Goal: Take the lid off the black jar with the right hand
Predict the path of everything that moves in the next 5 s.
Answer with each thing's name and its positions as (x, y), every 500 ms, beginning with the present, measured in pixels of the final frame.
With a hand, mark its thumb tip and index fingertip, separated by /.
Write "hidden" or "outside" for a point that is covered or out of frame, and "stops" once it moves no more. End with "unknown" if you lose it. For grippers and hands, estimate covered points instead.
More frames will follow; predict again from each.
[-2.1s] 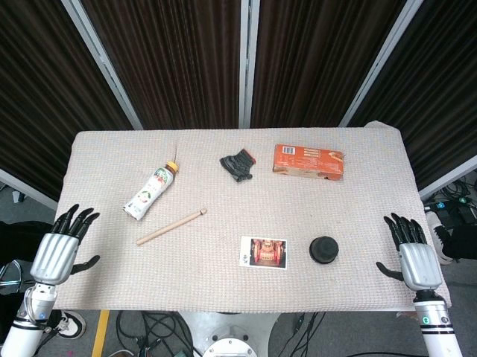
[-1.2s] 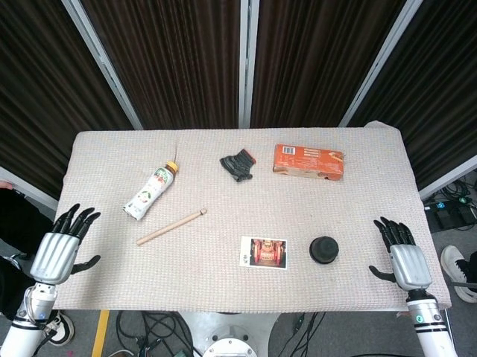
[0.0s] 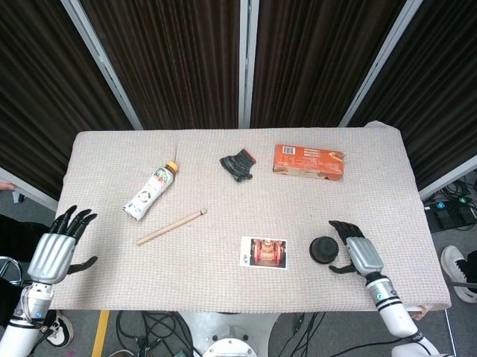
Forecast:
black jar lid: (324, 249) (324, 249) (324, 249) (324, 248) (327, 244) (333, 236) (339, 218) (352, 210) (338, 212) (356, 212) (326, 225)
black round jar base with dice: (323, 251) (323, 251) (323, 251) (323, 250) (326, 245) (332, 237) (337, 219) (350, 211) (336, 213) (353, 213) (325, 227)
right robot hand: (329, 267)/(329, 222) (325, 266)/(323, 222) (321, 264)/(321, 231) (321, 262)/(321, 234) (323, 258)/(324, 230) (329, 251)/(328, 221) (332, 235)/(335, 200) (344, 228)/(350, 190) (332, 230)/(335, 193) (346, 228)/(353, 193) (323, 241)/(320, 210)

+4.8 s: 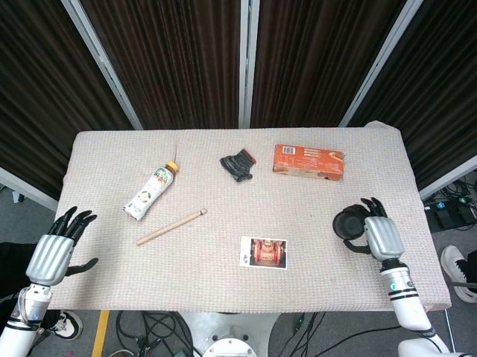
black jar lid: (349, 225) (292, 226) (287, 228) (319, 221) (321, 219) (303, 222) (283, 229) (297, 230) (333, 226) (329, 229) (329, 231)
black round jar base with dice: (347, 226) (291, 227) (286, 229) (318, 222) (320, 221) (302, 224) (282, 230) (296, 231) (331, 228) (327, 231) (328, 232)
right robot hand: (344, 240)/(344, 210) (292, 241)/(285, 212) (288, 243)/(280, 214) (317, 236)/(313, 206) (319, 235)/(315, 204) (304, 238)/(296, 207) (285, 245)/(275, 214) (298, 245)/(290, 215) (331, 241)/(328, 212) (327, 243)/(324, 215) (329, 245)/(329, 215)

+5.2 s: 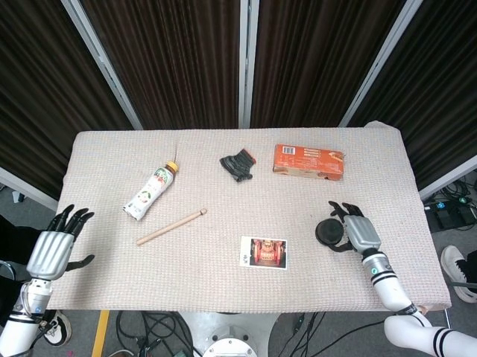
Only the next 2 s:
black jar lid: (329, 231) (330, 231) (346, 225) (365, 230) (359, 228)
right robot hand: (329, 245)/(331, 215) (328, 242)/(329, 217) (343, 238)/(347, 212) (363, 242)/(369, 213) (364, 242)/(373, 196)

